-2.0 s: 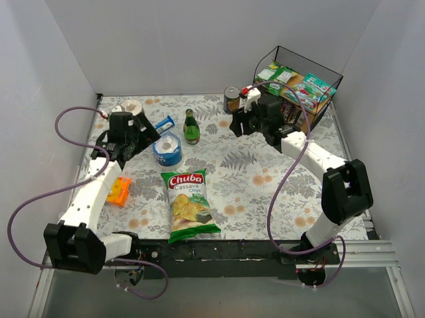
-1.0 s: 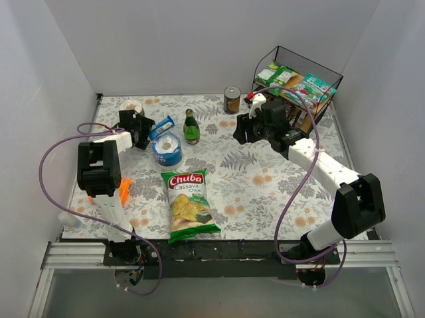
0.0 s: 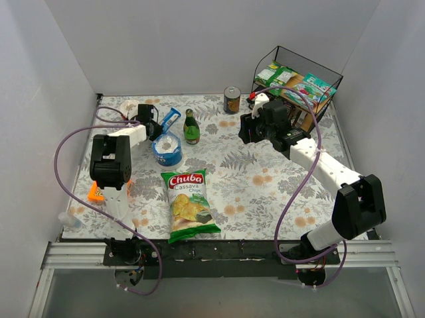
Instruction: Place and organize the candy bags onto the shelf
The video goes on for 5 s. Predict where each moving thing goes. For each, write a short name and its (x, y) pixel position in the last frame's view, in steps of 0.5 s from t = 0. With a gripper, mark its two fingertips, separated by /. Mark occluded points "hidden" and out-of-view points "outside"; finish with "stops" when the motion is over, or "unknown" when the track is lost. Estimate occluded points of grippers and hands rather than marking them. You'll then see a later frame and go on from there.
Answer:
small blue candy bag: (169, 121) (168, 121) (168, 121) (168, 121) (169, 121) (172, 118) (175, 113) (177, 108) stops
robot's left gripper: (159, 134)/(159, 133) (163, 120)/(164, 119) (160, 114)/(178, 107) (160, 121)/(179, 117) (162, 122)/(175, 119) (169, 120)/(173, 119) (171, 102)/(176, 100) (170, 79)/(186, 74) (169, 109)/(188, 103) (171, 118)/(182, 114) (175, 113)/(178, 113)
robot's right gripper: (239, 134)/(250, 130) (241, 136)/(252, 132) (244, 136)/(255, 132) (245, 138)/(256, 134) (246, 138)/(257, 134) (247, 140)/(259, 136) (249, 138)/(260, 135) (249, 136)/(261, 132) (252, 135)/(263, 132) (254, 135)/(266, 132) (255, 135)/(267, 132)

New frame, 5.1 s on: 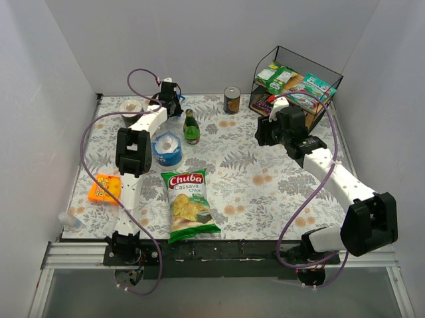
small blue candy bag: (177, 105) (185, 78) (205, 130) (205, 130) (205, 130) (205, 130) (206, 130) (211, 128) (226, 128) (260, 135) (264, 137)
robot's left gripper: (175, 112)/(177, 112) (177, 77)/(181, 76) (216, 106)/(222, 106) (194, 102)/(214, 98) (161, 105)/(184, 95) (157, 110)/(180, 99) (160, 112)/(183, 102) (161, 112)/(184, 102) (163, 115)/(186, 105) (166, 114)/(189, 104) (167, 114)/(189, 105)
robot's right gripper: (255, 135)/(267, 132) (255, 134)/(267, 131) (261, 130)/(274, 128) (231, 131)/(245, 129) (209, 133)/(219, 140) (207, 133)/(211, 141) (208, 131)/(211, 137) (213, 134)/(213, 134) (235, 119)/(235, 119) (267, 131)/(267, 131) (259, 136)/(263, 130)

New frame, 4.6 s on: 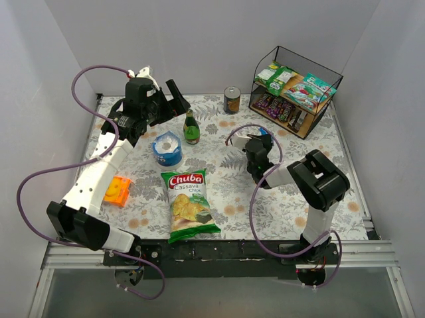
small blue candy bag: (264, 136) (264, 137) (263, 136) (262, 131) (263, 128) hidden (262, 123) (262, 123) (264, 122) (277, 120) (290, 119)
robot's right gripper: (268, 134)/(268, 134) (257, 136)/(261, 129) (250, 149)/(255, 140) (254, 134)/(254, 134) (263, 132)/(263, 132) (262, 138)/(262, 138) (239, 116)/(248, 111) (240, 135)/(250, 130) (250, 133)/(250, 133) (266, 135)/(266, 135) (276, 117)/(276, 117)

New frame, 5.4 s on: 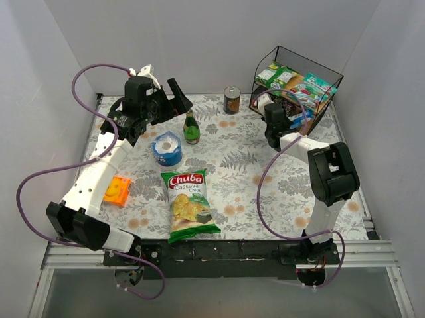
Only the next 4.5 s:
robot's left gripper: (169, 113)/(191, 104) (170, 113)/(192, 104) (170, 113)/(192, 104) (170, 114)/(192, 105) (171, 115)/(193, 106) (171, 115)/(193, 106) (170, 116)/(192, 106) (170, 116)/(192, 106) (168, 119)/(190, 110) (157, 127)/(180, 117)
robot's right gripper: (287, 118)/(287, 118) (281, 123)/(281, 123) (287, 123)/(287, 123) (295, 121)/(295, 121) (298, 129)/(298, 129) (298, 129)/(298, 129) (298, 128)/(302, 124) (294, 134)/(307, 124) (271, 128)/(287, 118) (287, 126)/(309, 130)

